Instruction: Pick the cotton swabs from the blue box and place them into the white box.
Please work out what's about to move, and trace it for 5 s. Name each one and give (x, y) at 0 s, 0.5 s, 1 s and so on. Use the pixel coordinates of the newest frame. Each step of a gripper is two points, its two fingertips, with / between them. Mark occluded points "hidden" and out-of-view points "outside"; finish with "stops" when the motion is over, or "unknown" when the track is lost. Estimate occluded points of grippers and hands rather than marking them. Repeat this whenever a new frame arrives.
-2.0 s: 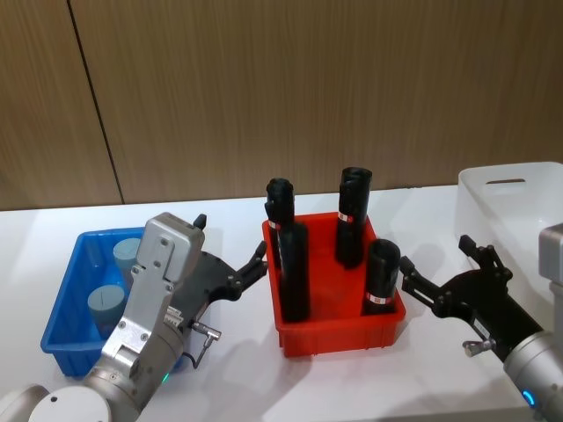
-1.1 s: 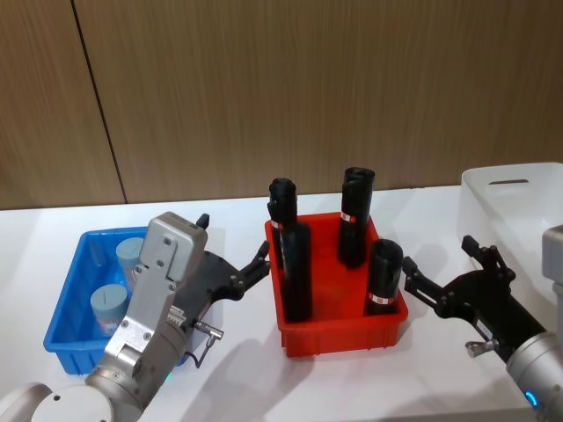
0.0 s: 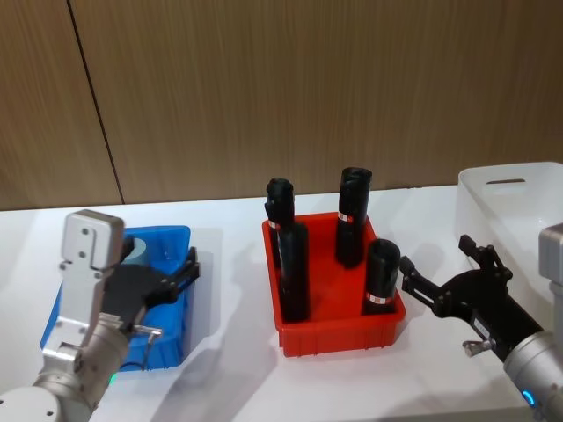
cotton swab jar with light blue lid: (110, 312) (110, 312) (110, 312) (110, 312) (110, 312) (109, 312) (108, 311) (110, 295) (133, 266) (167, 252) (205, 255)
robot's left gripper: (133, 244)/(191, 256) (93, 271)/(152, 275) (70, 292)/(128, 291) (57, 301)/(114, 299) (64, 304)/(119, 303) (77, 305)/(130, 305) (85, 307)/(126, 307) (88, 290)/(123, 292) (106, 257)/(141, 263) (142, 237)/(176, 248) (181, 239)/(212, 255)

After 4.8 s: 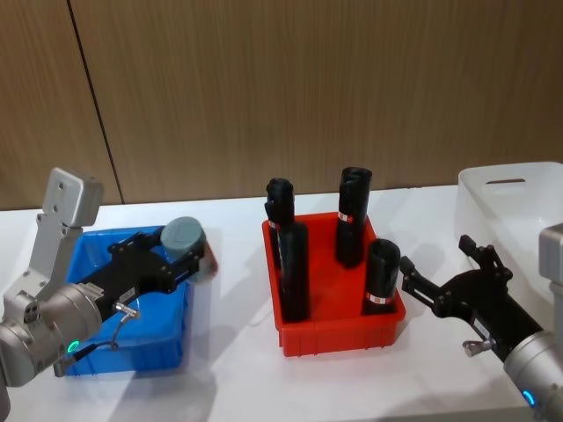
cotton swab jar with light blue lid: (189, 251) (228, 262) (263, 281) (270, 279) (272, 275) stops
robot's left gripper: (165, 237)/(196, 250) (208, 245)/(235, 265) (243, 258)/(265, 284) (251, 254)/(271, 281) (251, 249)/(271, 276) stops
robot's right gripper: (404, 265)/(461, 245) (404, 265)/(461, 245) (404, 265)/(461, 245) (404, 265)/(461, 245) (402, 267)/(458, 245) (385, 283)/(435, 252) (359, 302)/(399, 260) (336, 309)/(371, 264) (318, 310)/(350, 263) (302, 311)/(332, 263) (284, 310)/(313, 262)

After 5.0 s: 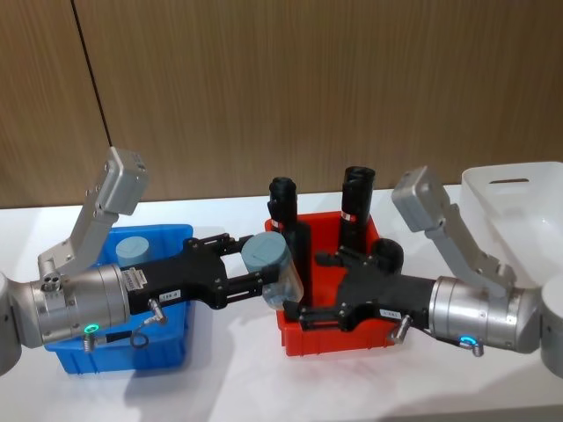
cotton swab jar with light blue lid: (273, 271) (271, 271) (269, 271) (268, 271) (267, 272) (273, 268) (312, 249) (380, 207) (442, 170) (496, 160) (543, 162)
robot's right gripper: (284, 310)/(313, 262) (266, 311)/(295, 262) (256, 312)/(284, 264) (255, 306)/(279, 267) (253, 302)/(271, 272) (257, 299)/(275, 270) (298, 276)/(318, 250) (360, 233)/(383, 211) (425, 192)/(452, 175) (479, 173)/(509, 160) (523, 182)/(555, 173)

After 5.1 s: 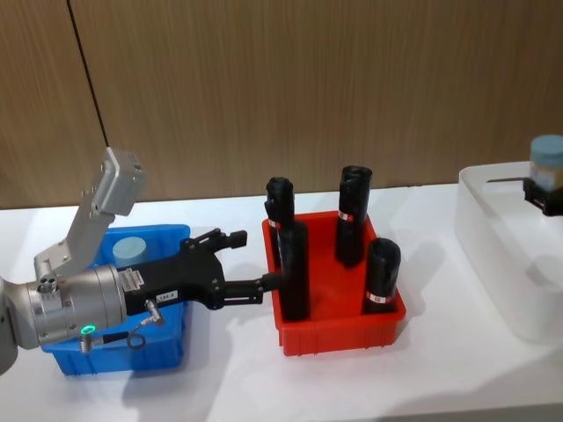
cotton swab jar with light blue lid: (548, 167) (547, 240) (547, 284) stops
robot's left gripper: (244, 241)/(275, 281) (244, 241)/(275, 281) (244, 241)/(275, 281) (243, 240)/(278, 279) (238, 237)/(279, 274) (230, 232)/(277, 266) (219, 227)/(271, 258) (206, 223)/(263, 250) stops
robot's right gripper: (529, 187)/(561, 179) (539, 201)/outside (536, 206)/outside (514, 215)/outside (478, 230)/(528, 214) (444, 246)/(495, 228) (416, 260)/(470, 240) (404, 266)/(460, 245) (404, 265)/(461, 245) (403, 266)/(459, 245) (388, 275)/(440, 253)

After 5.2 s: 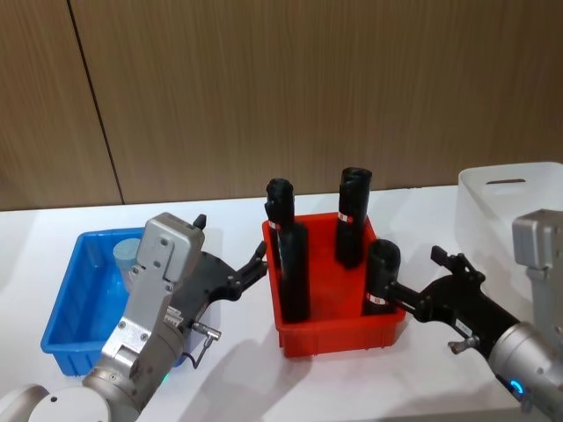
black roll of trash bags: (380, 285) (380, 285) (380, 285) (380, 285) (382, 283) (379, 267) (401, 207) (451, 151) (504, 138) (537, 155) (549, 185)
robot's right gripper: (382, 277)/(432, 256) (374, 276)/(421, 256) (369, 276)/(414, 258) (365, 274)/(407, 257) (370, 268)/(392, 258) (372, 247)/(389, 240) (392, 184)/(409, 177) (446, 126)/(465, 118) (500, 114)/(520, 107) (535, 132)/(555, 128) (549, 151)/outside

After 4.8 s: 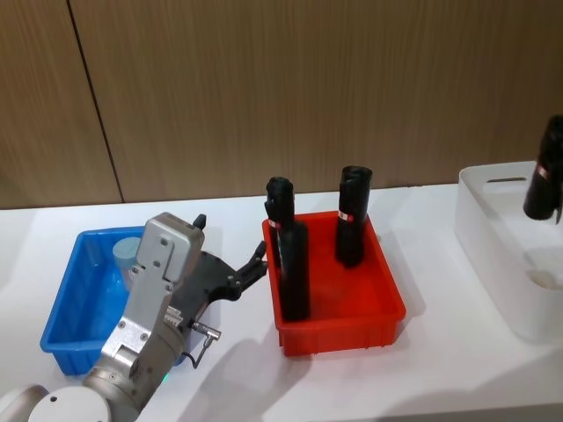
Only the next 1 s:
black roll of trash bags: (552, 167) (544, 211) (541, 229)
robot's right gripper: (548, 146)/outside (545, 156)/outside (542, 160)/outside

